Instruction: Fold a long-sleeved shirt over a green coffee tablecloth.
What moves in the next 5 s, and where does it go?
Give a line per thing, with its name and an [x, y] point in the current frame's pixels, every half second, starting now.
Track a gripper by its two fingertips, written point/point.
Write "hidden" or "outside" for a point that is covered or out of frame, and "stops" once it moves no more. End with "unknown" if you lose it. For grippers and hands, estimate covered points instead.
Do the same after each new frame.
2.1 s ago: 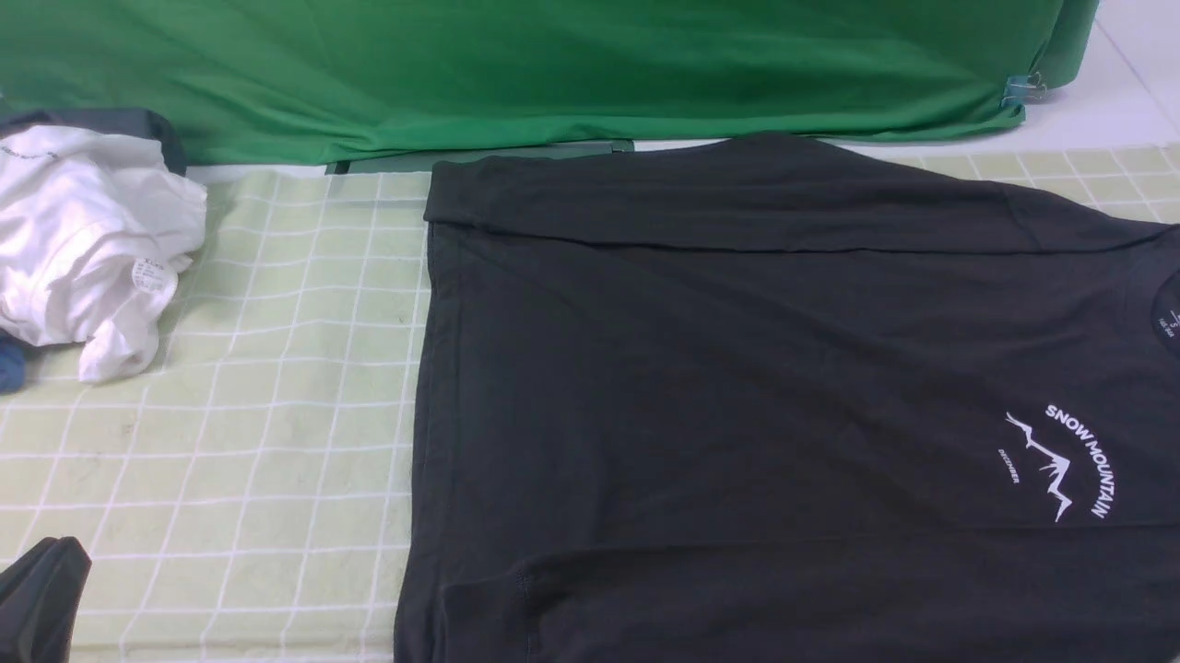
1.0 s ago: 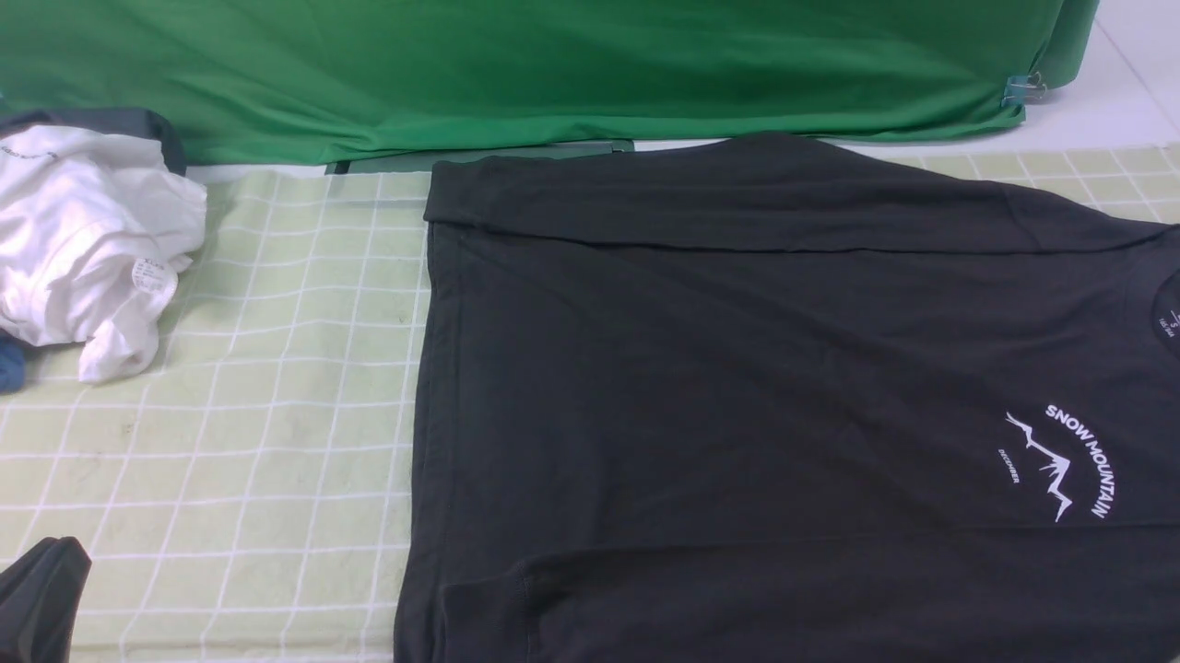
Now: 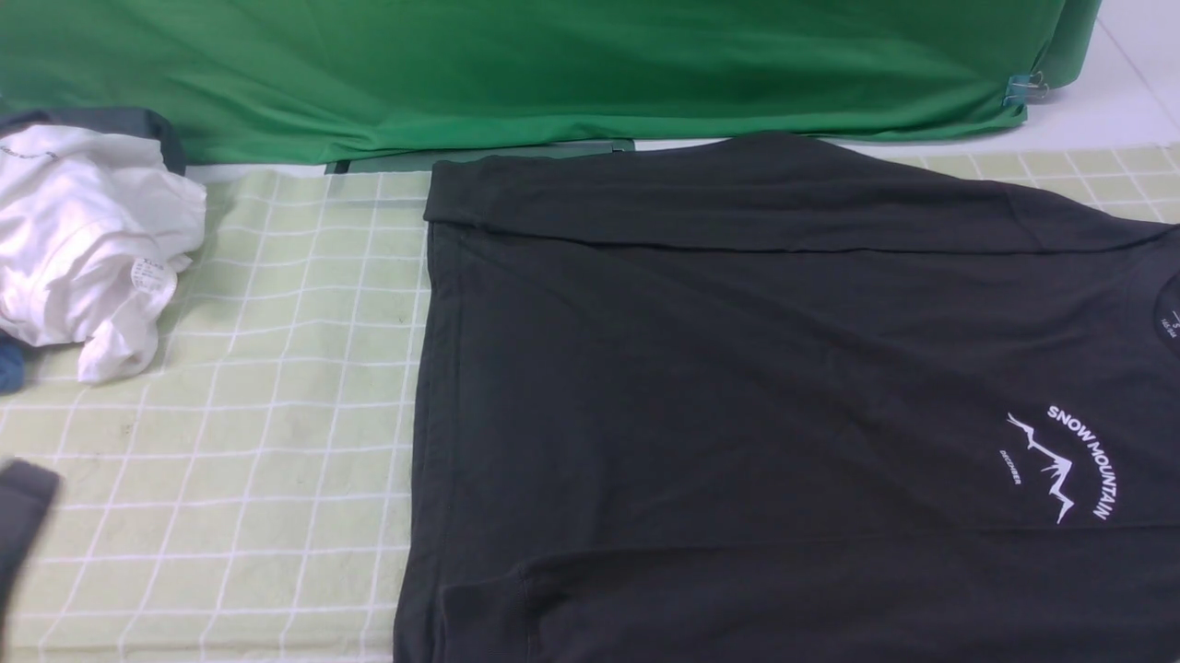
dark long-sleeved shirt: [811, 416] [811, 416] [811, 416] [811, 416] [811, 416] [807, 411] [799, 403] [792, 395] stops
robot's left gripper: [49, 495]/[49, 494] [198, 430]/[201, 430] [441, 634]/[466, 633] [452, 589]/[516, 594] [457, 610]/[514, 613] [503, 528]/[508, 529] [506, 270]/[511, 269] [501, 300]/[517, 296] [410, 165]/[456, 131] [481, 250]/[511, 207] [471, 208]/[491, 173]

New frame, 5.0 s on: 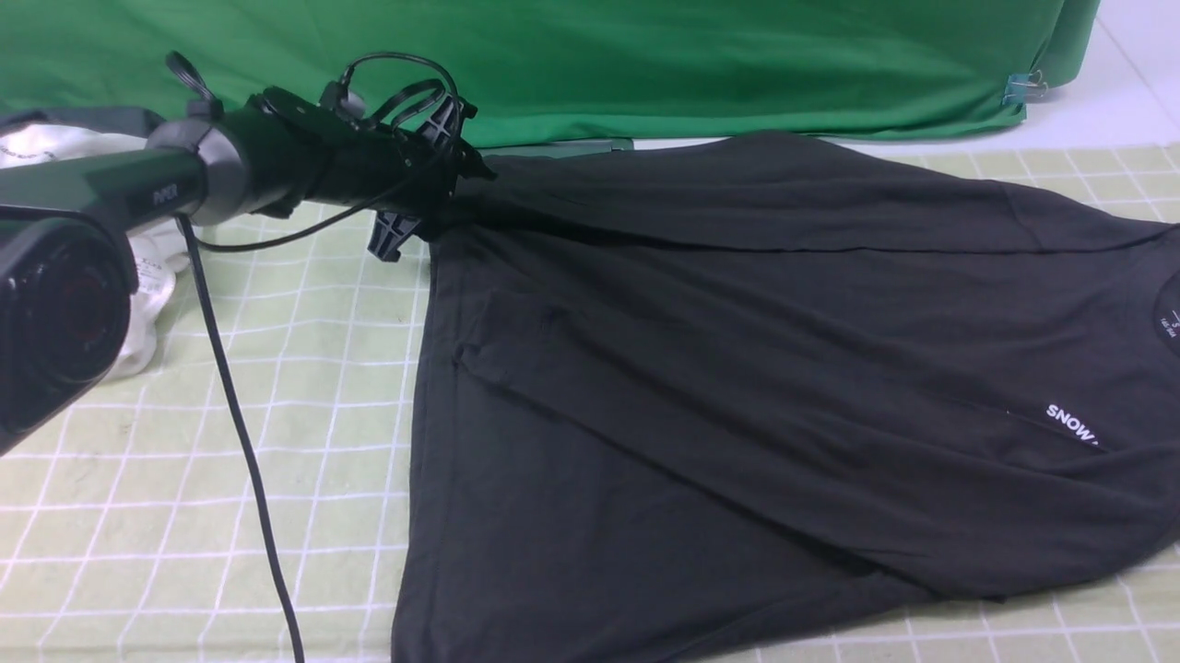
dark long-sleeved shirt: [789, 392] [789, 392] [789, 393] [789, 402] [789, 402] [789, 402] [789, 402] [789, 402] [787, 403] [783, 407] [774, 416]
robot's left gripper: [471, 208]/[491, 173] [488, 219]/[496, 205] [506, 53]/[508, 51] [483, 334]/[485, 332] [432, 391]/[476, 369] [353, 593]/[431, 586] outside outside outside outside [346, 659]/[351, 659]
robot's right gripper: outside outside outside outside outside outside outside outside outside [1089, 566]/[1121, 541] [959, 648]/[987, 585]

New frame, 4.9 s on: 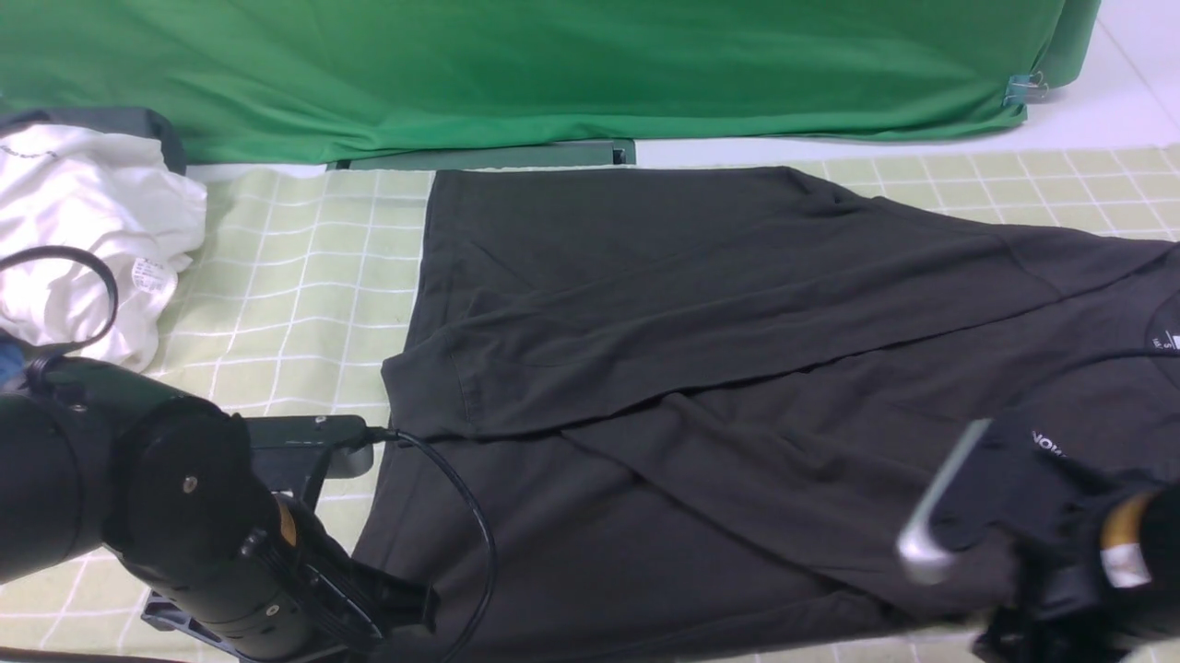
dark long-sleeved shirt: [774, 416] [774, 416] [773, 439] [772, 462] [770, 475] [767, 446] [765, 414] [771, 389] stops
robot's left gripper: [346, 658]/[350, 659] [350, 658]/[355, 658] outside outside [366, 593]/[371, 593] [413, 324]/[418, 322] [405, 304]/[409, 302] [428, 287]/[431, 286] [418, 284]/[424, 282] [366, 236]/[427, 216] [330, 222]/[410, 201]
robot's right gripper: [995, 652]/[1030, 592] [929, 627]/[941, 590] outside outside [1038, 578]/[1042, 571] [949, 449]/[954, 444] [901, 316]/[906, 311] [882, 297]/[888, 292] [849, 270]/[864, 255] [905, 220]/[949, 184] outside

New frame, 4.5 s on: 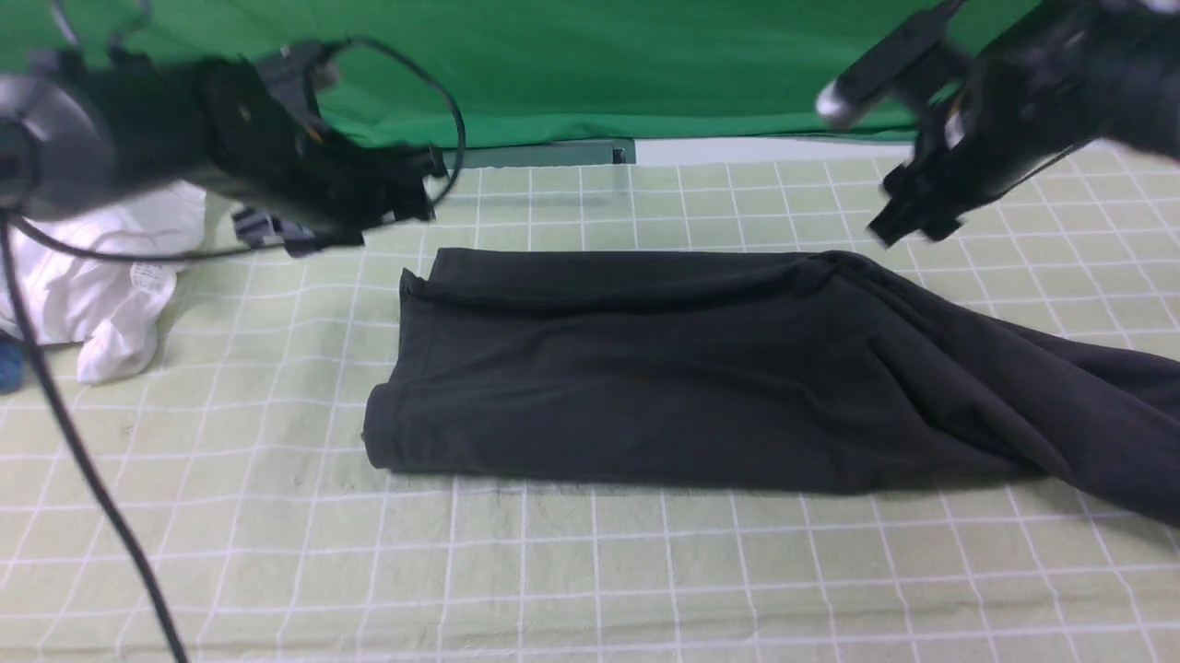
robot's left gripper: [366, 236]/[427, 216] [330, 222]/[410, 201] [333, 223]/[412, 203] [334, 222]/[413, 202] [334, 222]/[413, 202] [350, 252]/[414, 238] [491, 336]/[491, 335] [508, 173]/[510, 172] [448, 147]/[449, 146] [453, 177]/[454, 177] [452, 200]/[453, 199]
robot's right gripper: [905, 220]/[949, 184] outside outside outside outside outside outside outside outside outside outside

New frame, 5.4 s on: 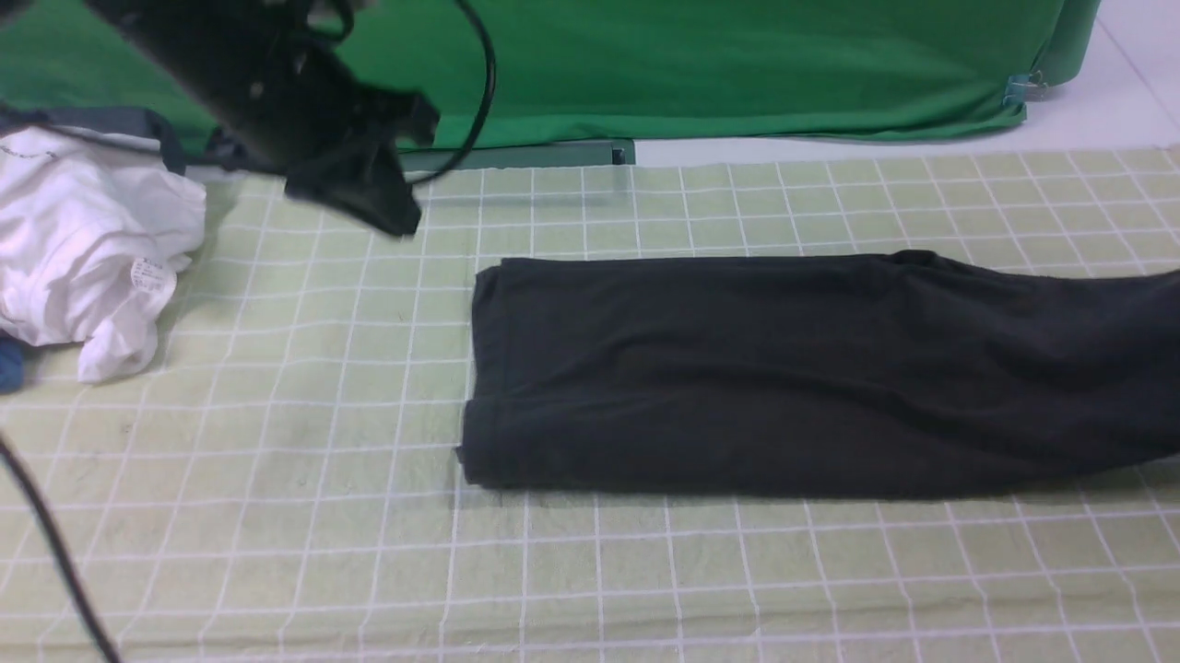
dark long-sleeved shirt: [833, 376] [811, 359] [741, 363] [727, 374] [725, 376] [725, 376] [725, 378] [734, 405] [737, 428] [740, 451] [743, 473]
robot's left gripper: [405, 226]/[407, 225] [385, 283]/[387, 283] [387, 263]/[389, 263] [386, 267]/[388, 266] [420, 404]/[442, 403] [431, 449]/[501, 443] [492, 458]/[523, 452] [501, 491]/[505, 491] [485, 575]/[489, 575] [433, 451]/[477, 455] [412, 323]/[475, 328]
robot's right gripper: outside [1114, 164]/[1123, 165] [610, 278]/[621, 276] [554, 321]/[625, 303] [934, 405]/[1017, 380] [906, 483]/[979, 462] [928, 470]/[933, 469] [953, 504]/[958, 503] [1000, 566]/[1010, 563] [1024, 512]/[1061, 498] outside

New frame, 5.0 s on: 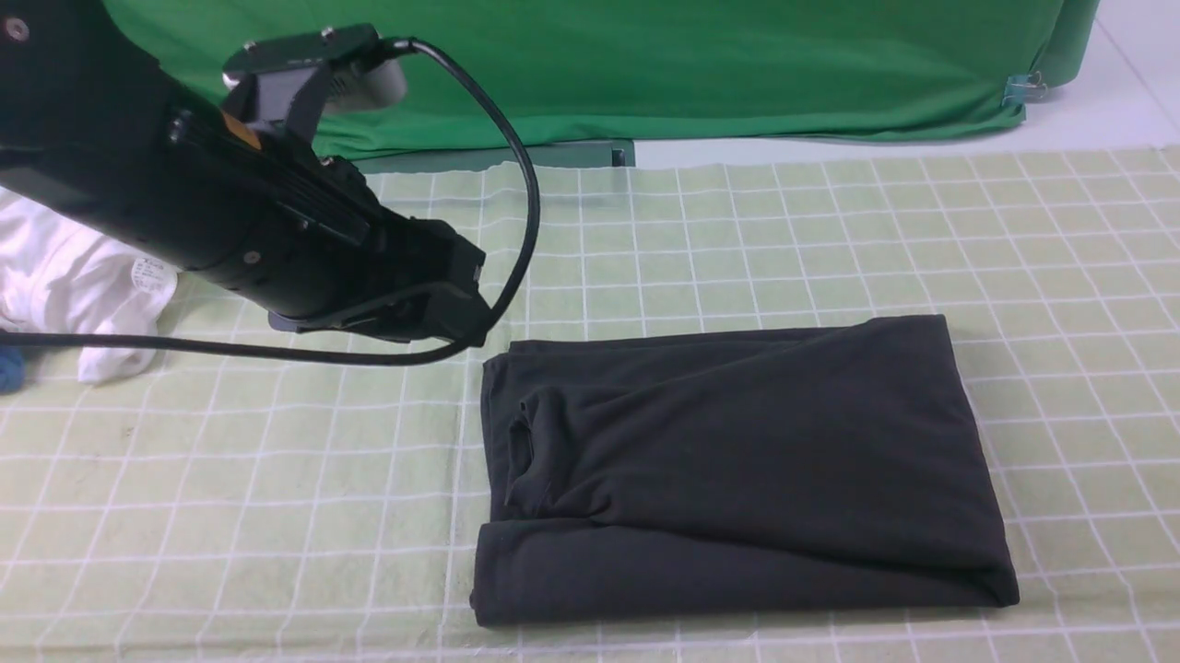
robot's left gripper: [412, 323]/[475, 328] [431, 288]/[457, 290] [441, 295]/[443, 296] [441, 295]/[443, 295] [441, 298]/[443, 298] [422, 319]/[424, 319] [340, 298]/[342, 299] [119, 400]/[122, 401] outside [9, 412]/[12, 413] outside

